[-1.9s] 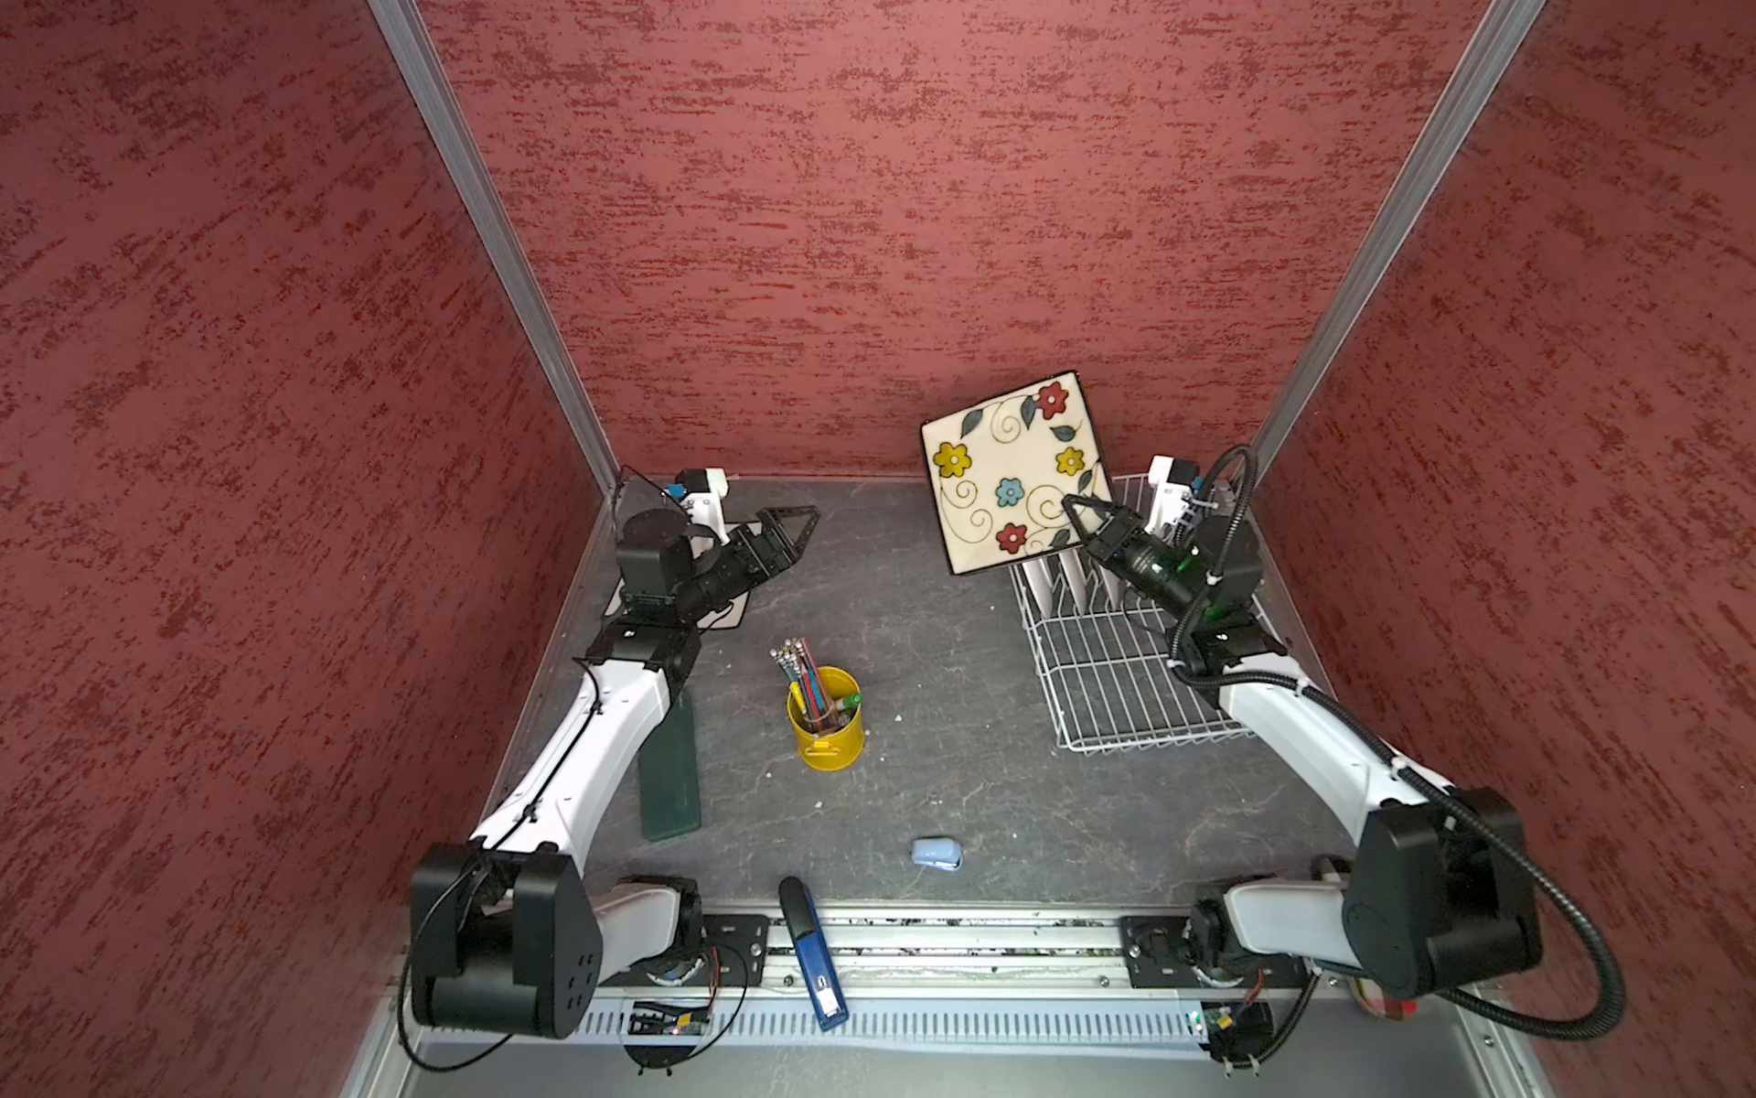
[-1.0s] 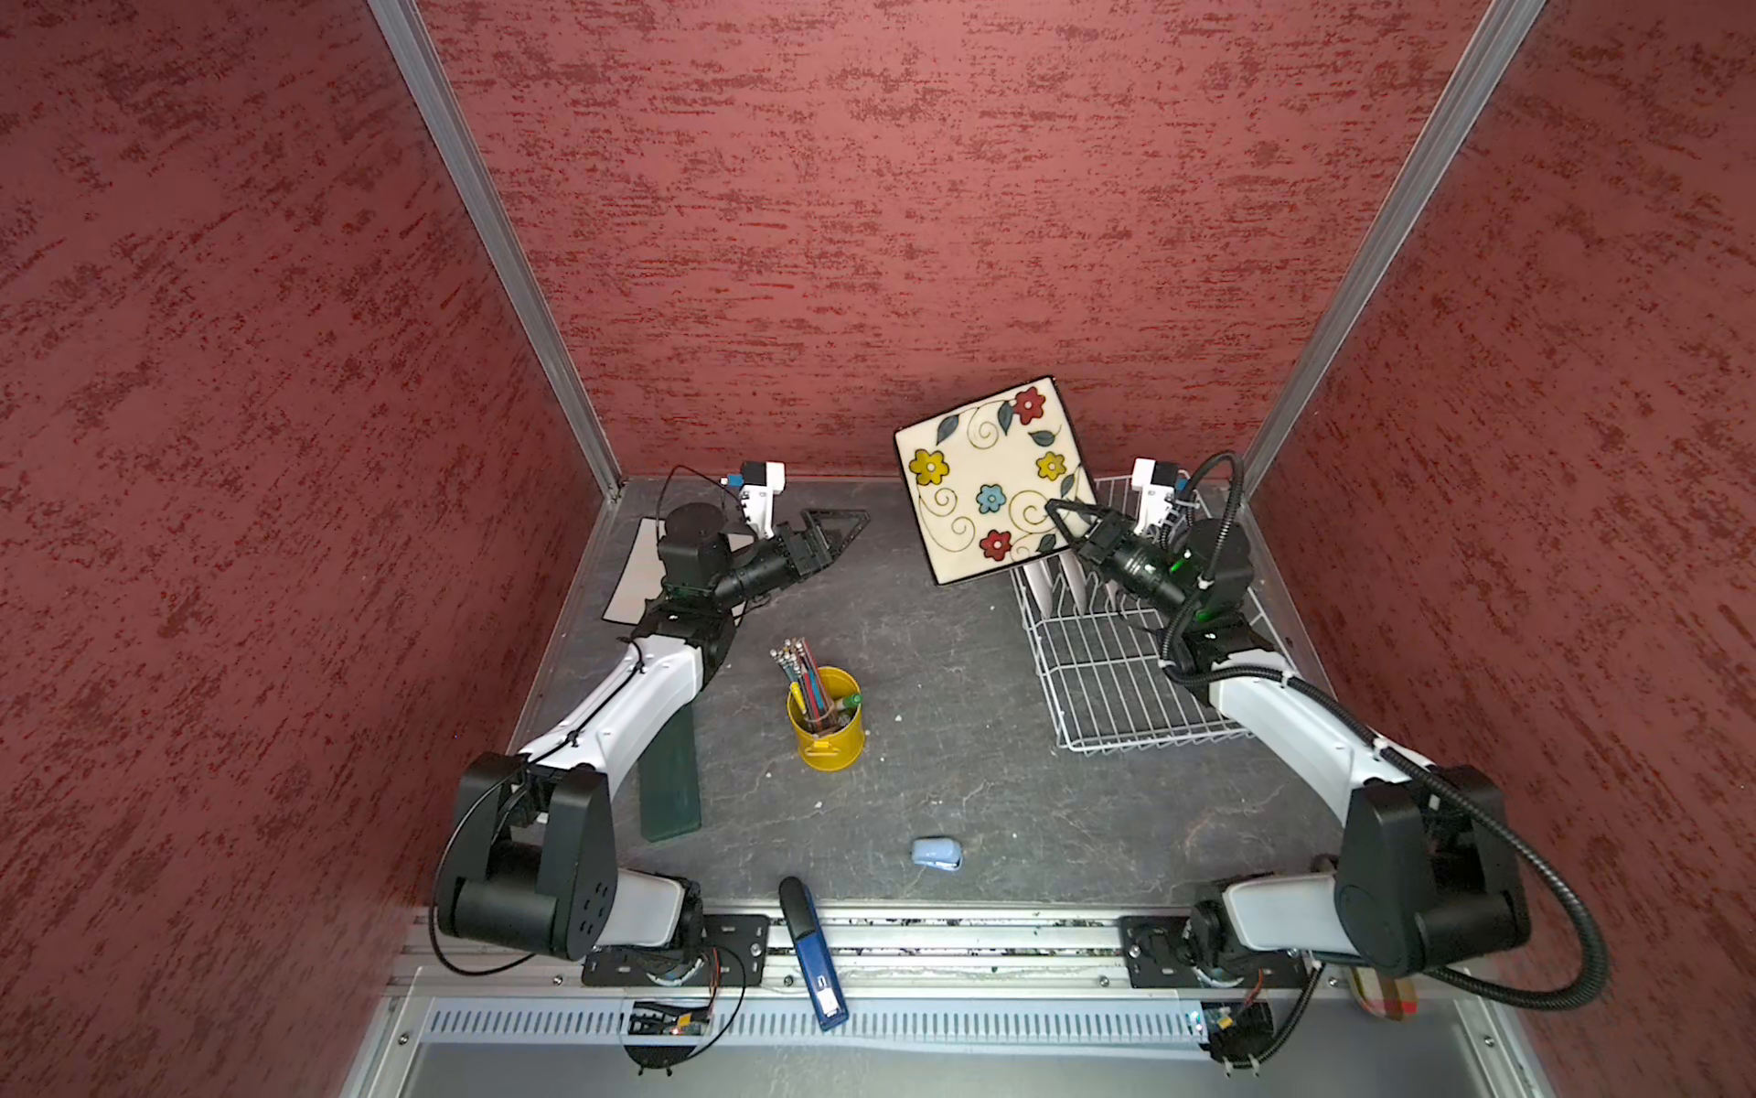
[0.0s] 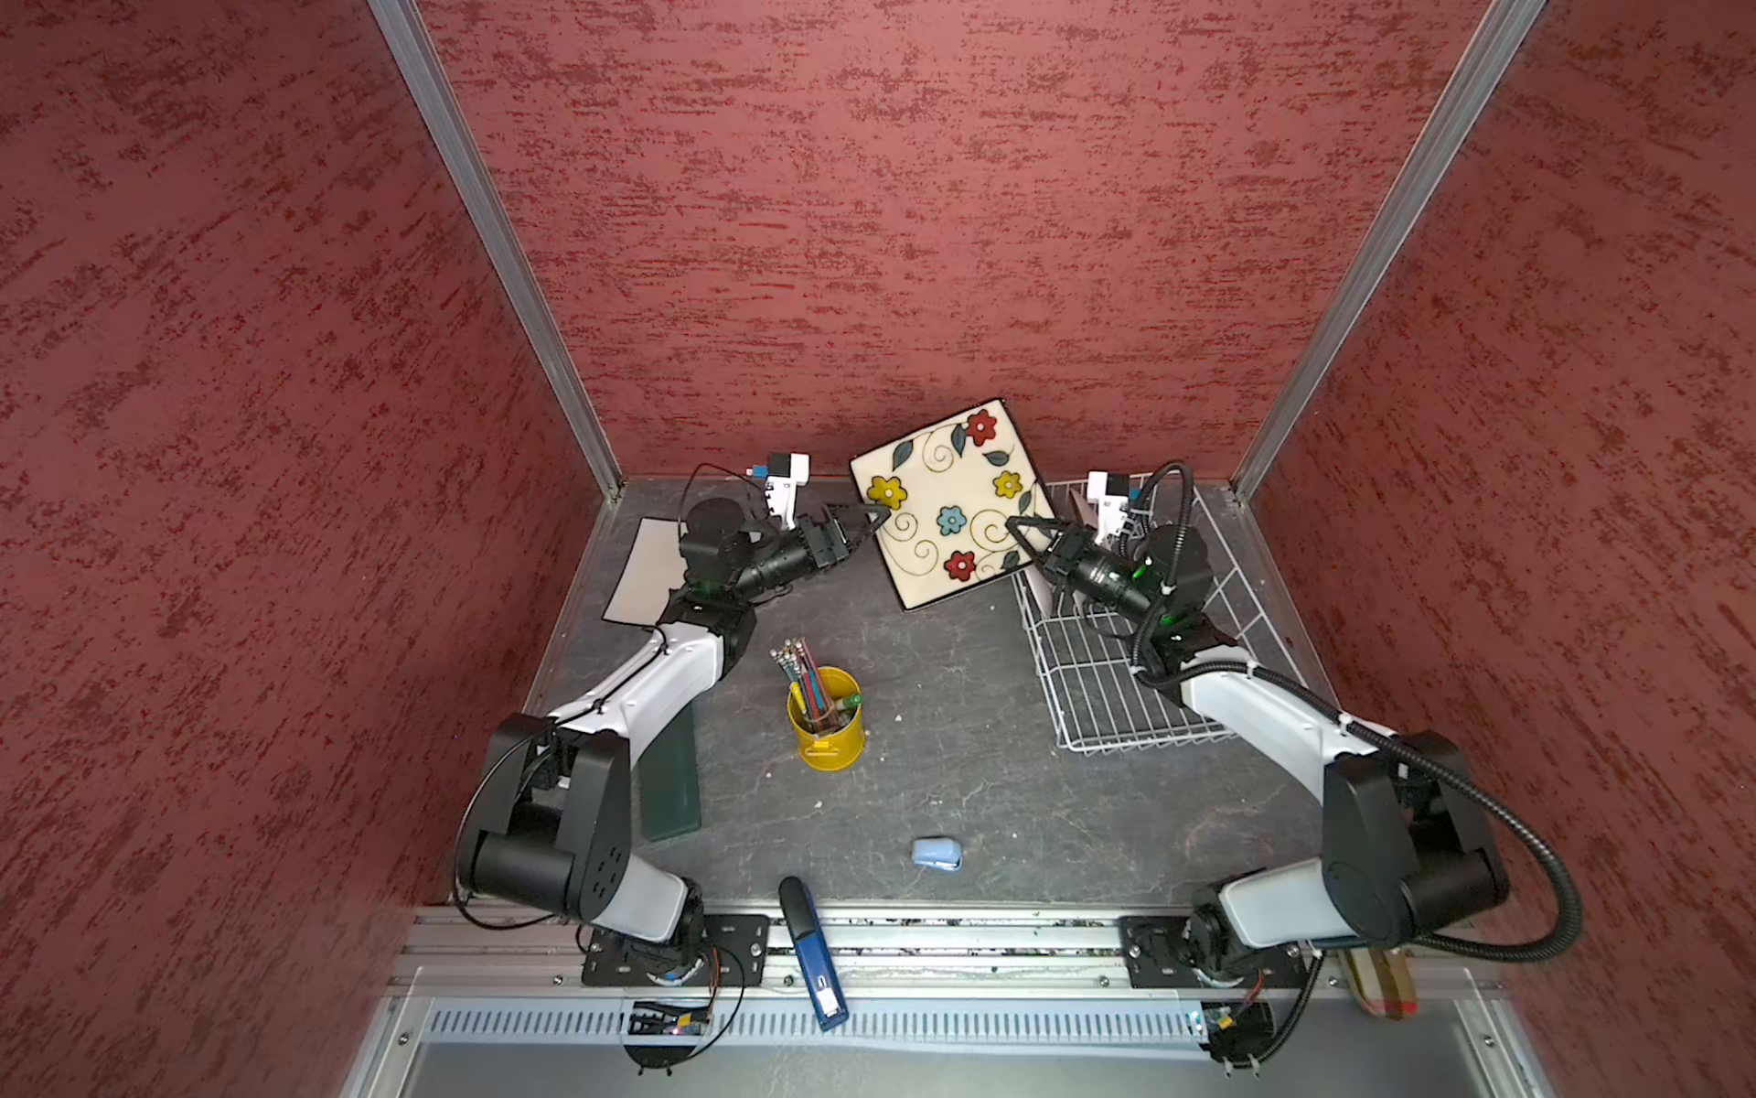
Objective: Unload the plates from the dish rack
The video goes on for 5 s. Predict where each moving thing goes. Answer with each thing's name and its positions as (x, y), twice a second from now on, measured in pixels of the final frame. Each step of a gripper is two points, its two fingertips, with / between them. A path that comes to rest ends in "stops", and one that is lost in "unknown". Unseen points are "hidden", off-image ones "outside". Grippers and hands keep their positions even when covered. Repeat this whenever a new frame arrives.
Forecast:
square floral plate: (952, 502) (950, 506) (949, 506) (947, 501) (948, 501) (948, 504) (939, 511) (934, 514) (931, 515) (927, 516) (919, 524)

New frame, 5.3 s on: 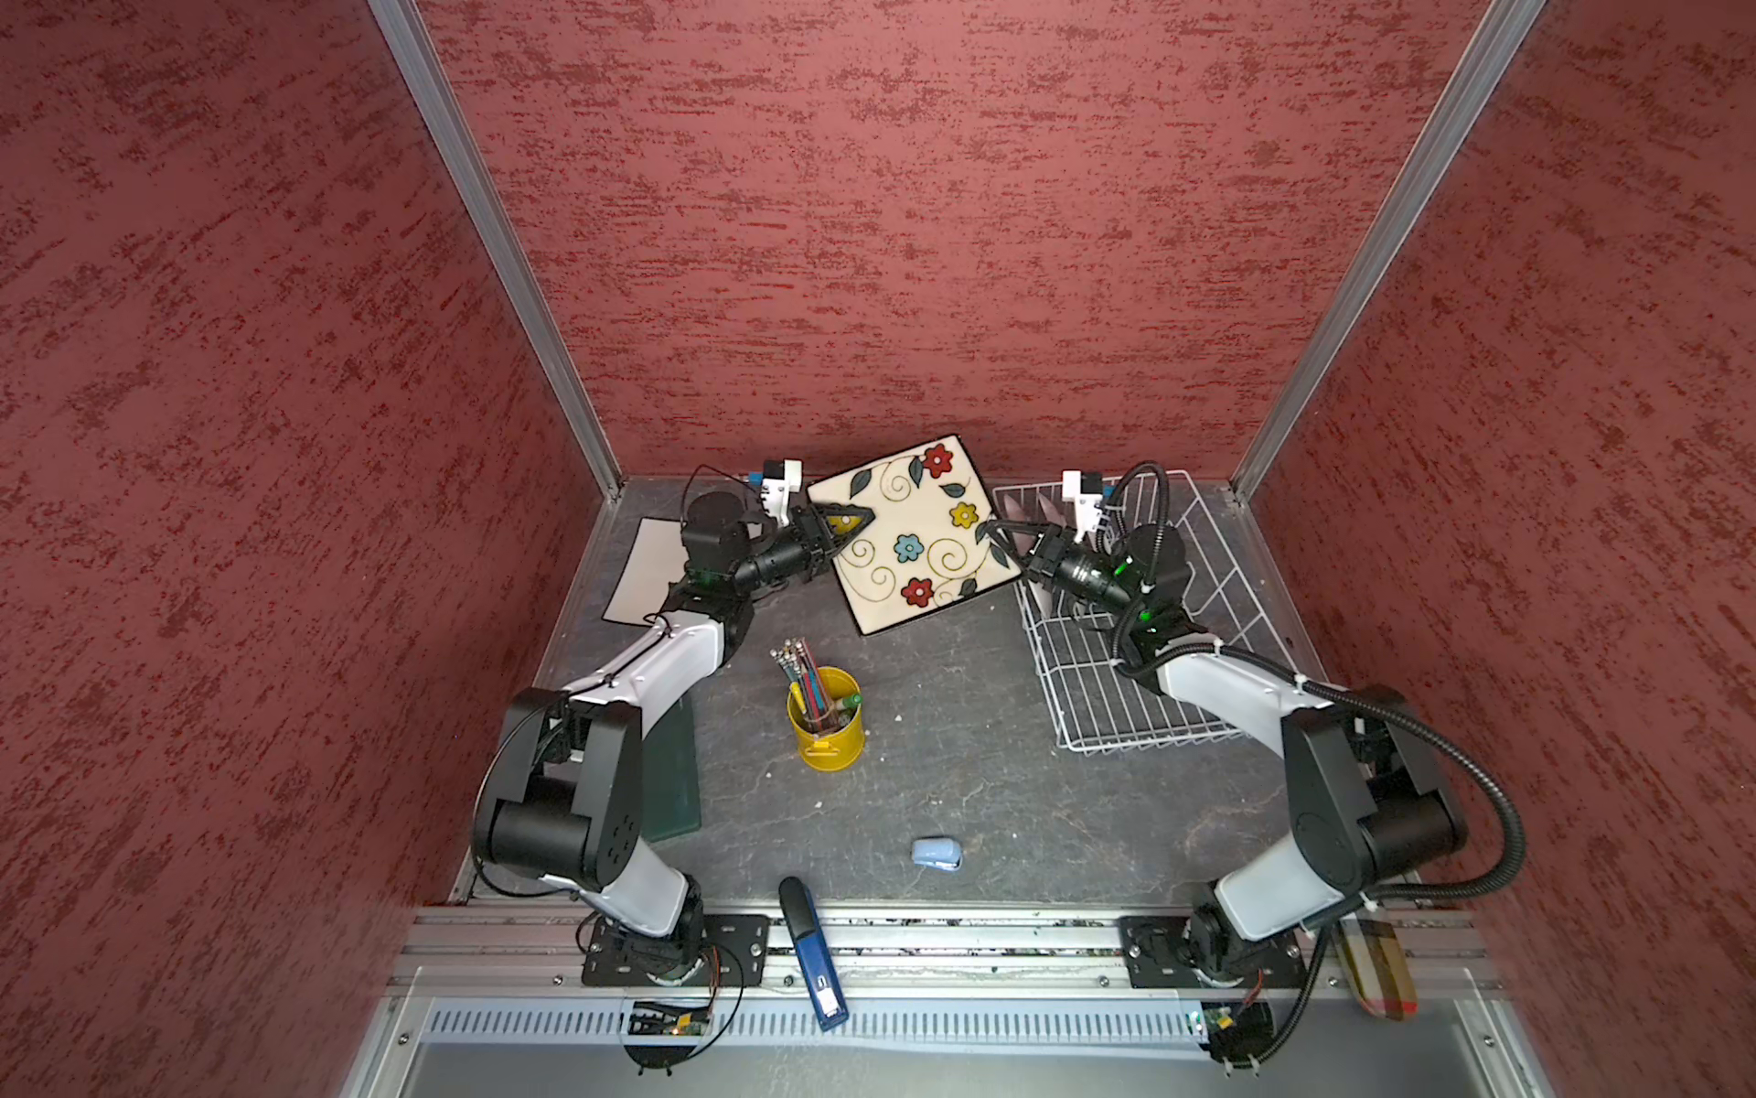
square floral plate: (914, 533) (902, 533) (857, 545) (807, 539) (755, 548) (704, 583) (690, 595) (684, 600) (681, 588) stops
robot's left gripper: (869, 524)/(873, 515) (860, 524)/(861, 520) (810, 541)/(811, 537) (766, 541)/(767, 536) (714, 549)/(714, 543) (666, 605)/(666, 598) (651, 620)/(650, 613) (651, 629)/(650, 621) (648, 608)/(647, 601) (654, 598)/(653, 592) (655, 606)/(652, 584)

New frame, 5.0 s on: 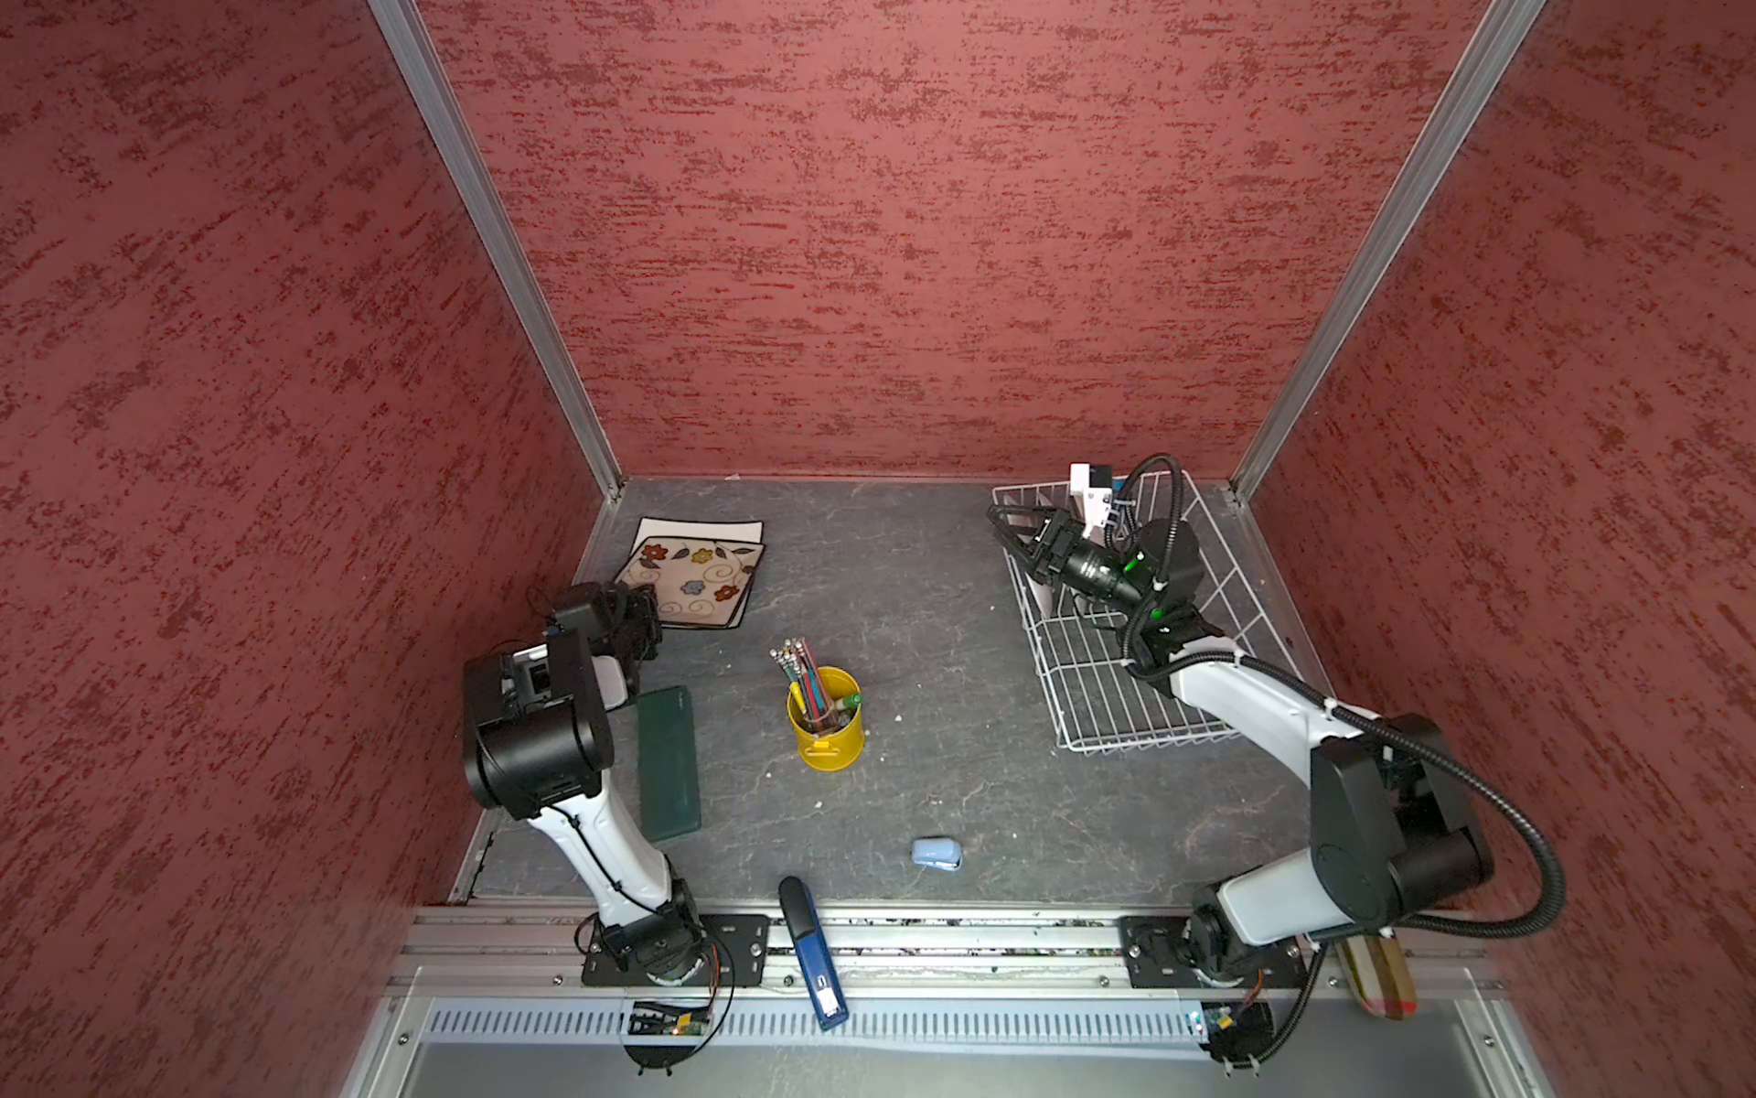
robot's left gripper: (655, 605)/(652, 585) (659, 619)/(655, 581) (660, 615)/(659, 562) (659, 623)/(662, 564) (659, 637)/(669, 577) (690, 636)/(702, 577) (690, 631)/(702, 572) (682, 640)/(695, 579) (687, 534)/(720, 486) (771, 557)/(815, 527) (775, 561)/(823, 537)

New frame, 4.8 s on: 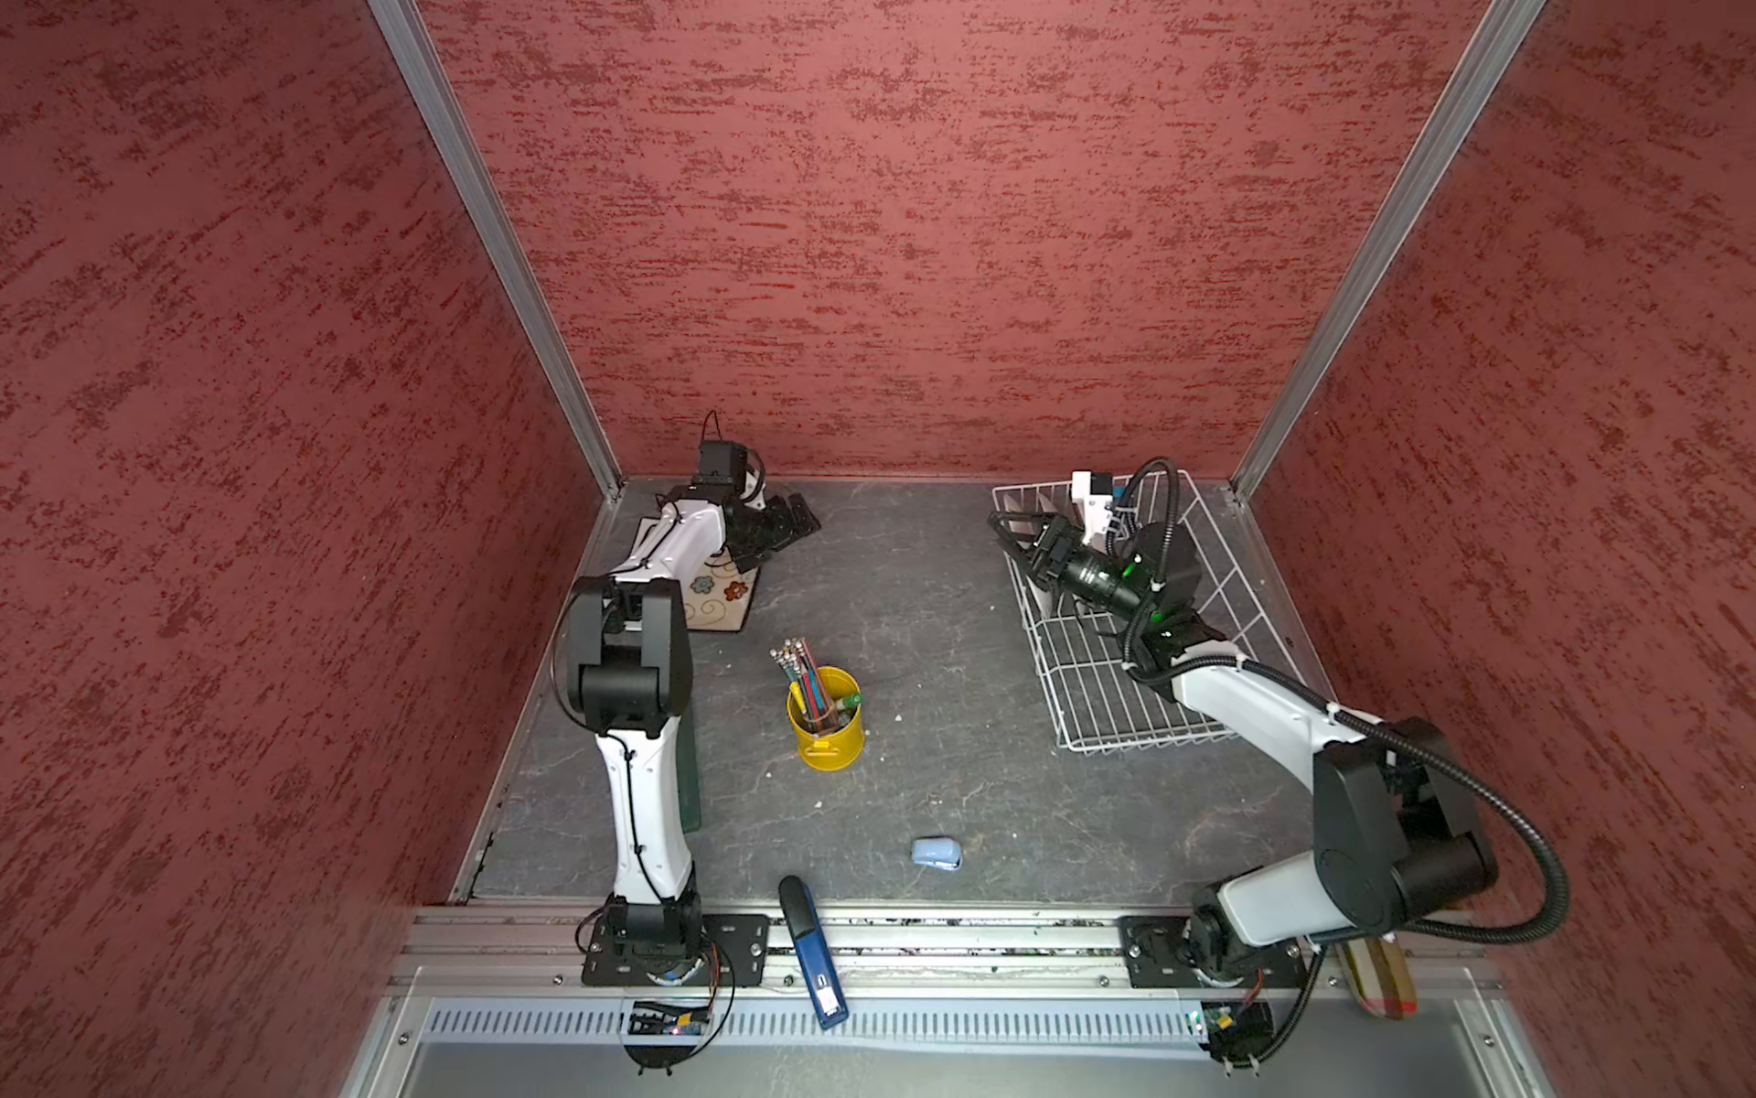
robot's left gripper: (773, 554)/(819, 527) (779, 557)/(830, 538) (769, 577)/(824, 567) (763, 567)/(818, 557) (762, 564)/(818, 553) (693, 559)/(755, 538) (662, 637)/(720, 603) (675, 641)/(728, 605) (678, 634)/(729, 599) stops

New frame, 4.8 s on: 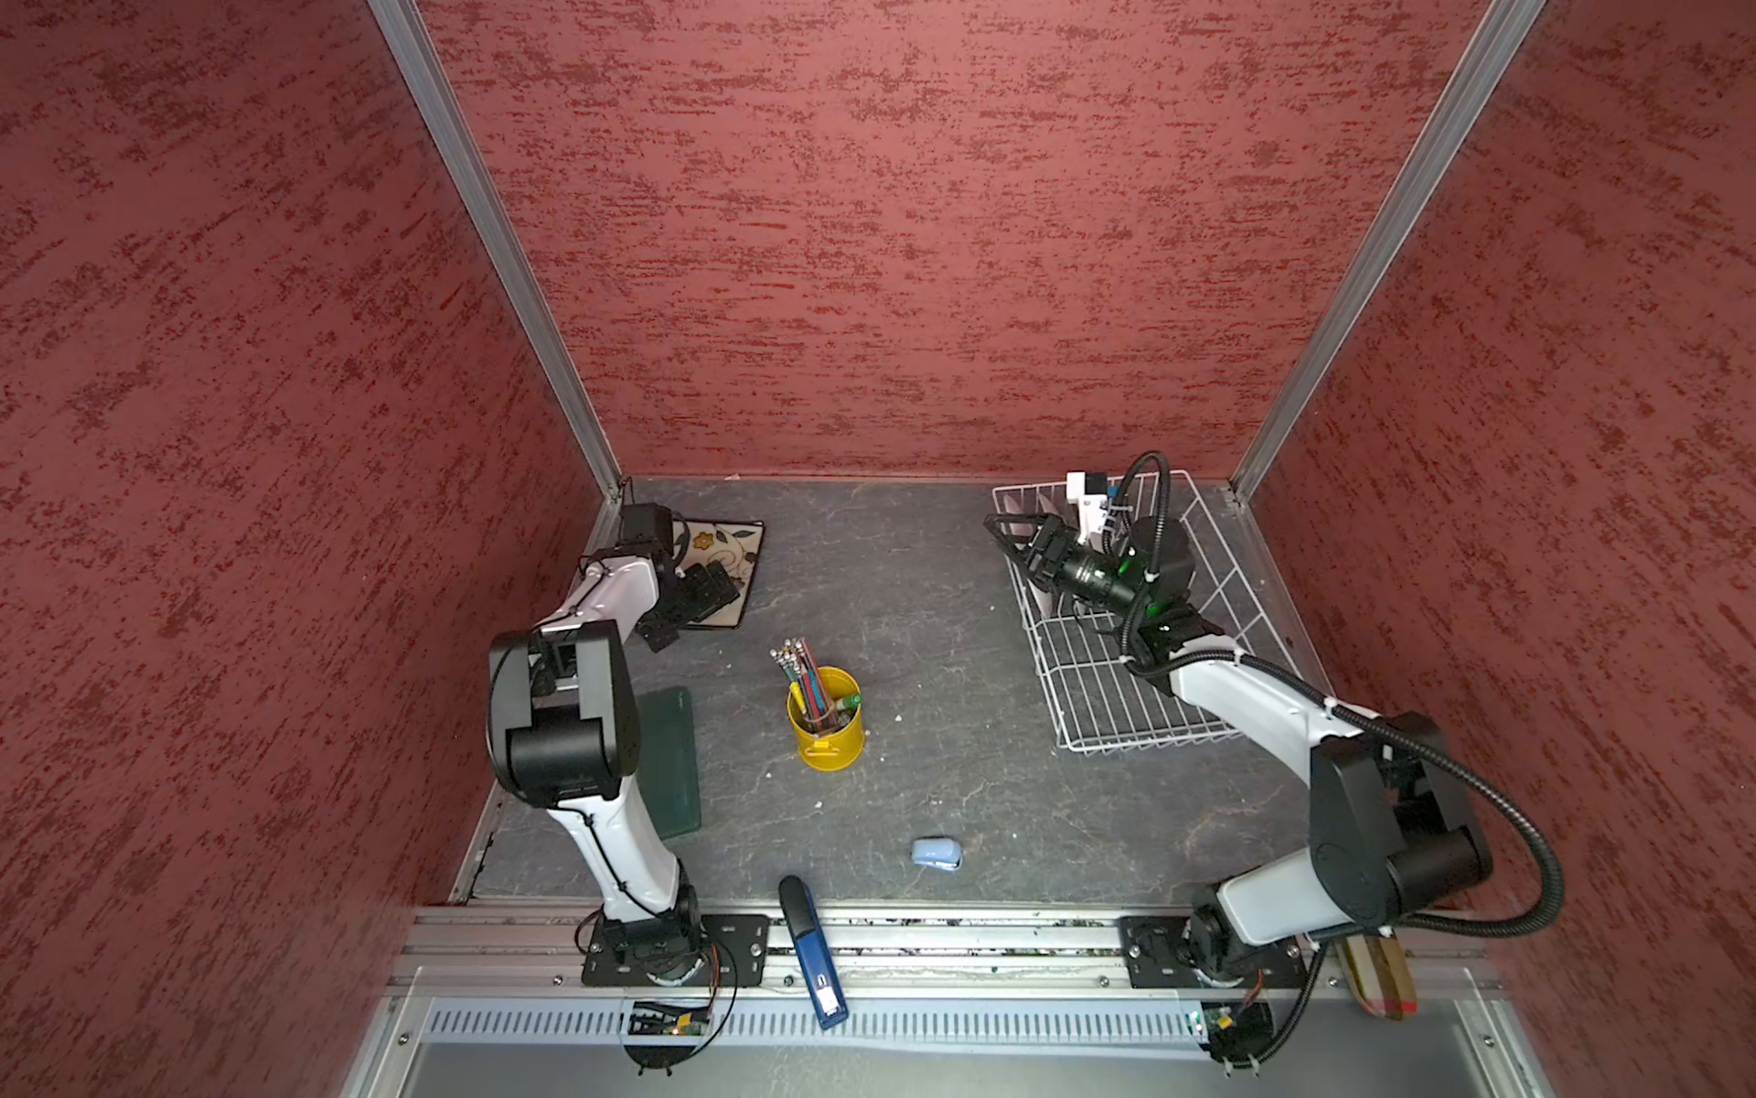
robot's left gripper: (679, 632)/(732, 597) (700, 602)/(757, 571) (754, 559)/(811, 536) (790, 560)/(846, 540) (807, 561)/(860, 541) (814, 564)/(865, 543) stops
robot's right gripper: (986, 520)/(997, 539) (997, 509)/(1026, 526) (987, 528)/(1039, 536) (966, 527)/(1031, 529) (980, 536)/(1047, 533) (992, 551)/(1051, 545) (1000, 549)/(1045, 542) (1010, 550)/(1047, 542) (1018, 553)/(1044, 546) (1025, 558)/(1044, 552) (1033, 566)/(1048, 561)

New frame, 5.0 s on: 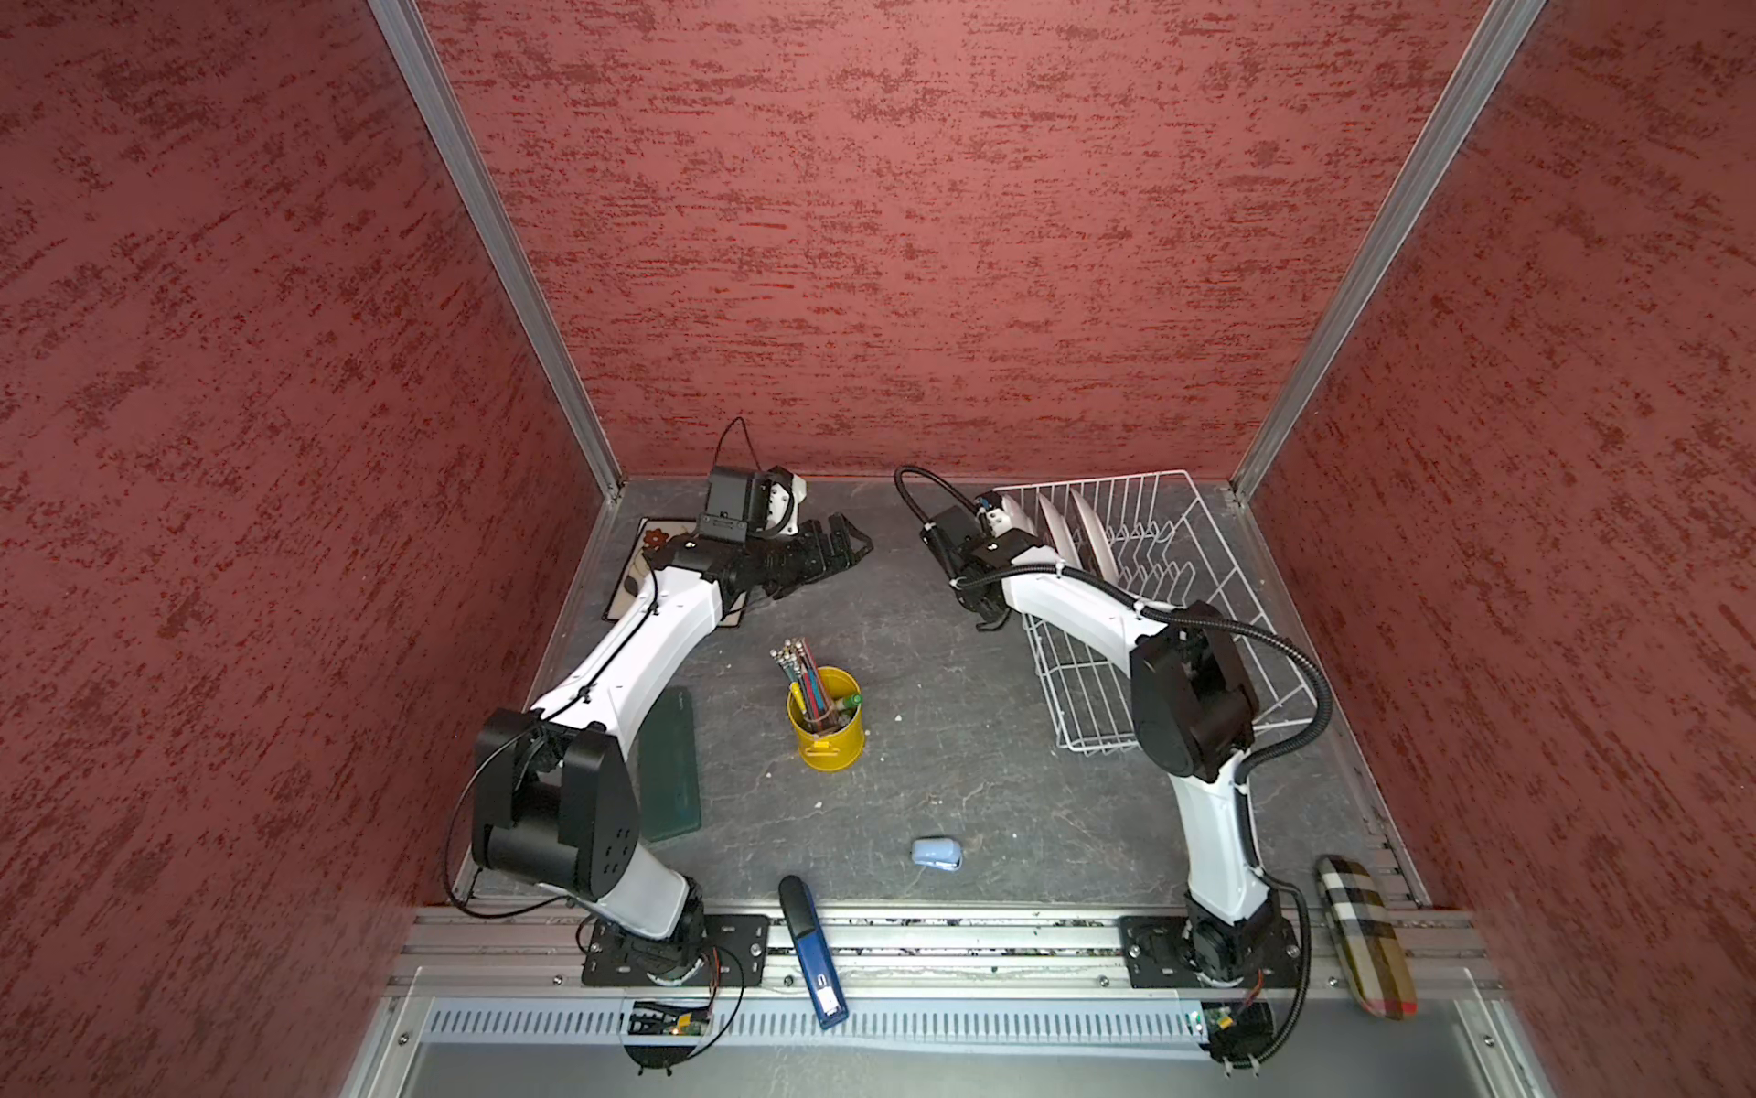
round white plate with green rim: (1029, 552) (1029, 552) (1029, 552) (1029, 552) (1029, 551) (1028, 547) (1025, 538) (1023, 524) (1016, 511) (989, 513) (963, 515)
robot's right gripper: (1033, 566)/(1048, 561) (1035, 563)/(1048, 559) (1042, 561)/(1048, 559) (1043, 559)/(1047, 558) (1042, 559)/(1047, 558) (1040, 554)/(1045, 553) (1042, 543)/(1047, 541) (1041, 527)/(1046, 526) (1030, 514)/(1035, 513) (1022, 492)/(1027, 491) (1003, 516)/(1008, 516)

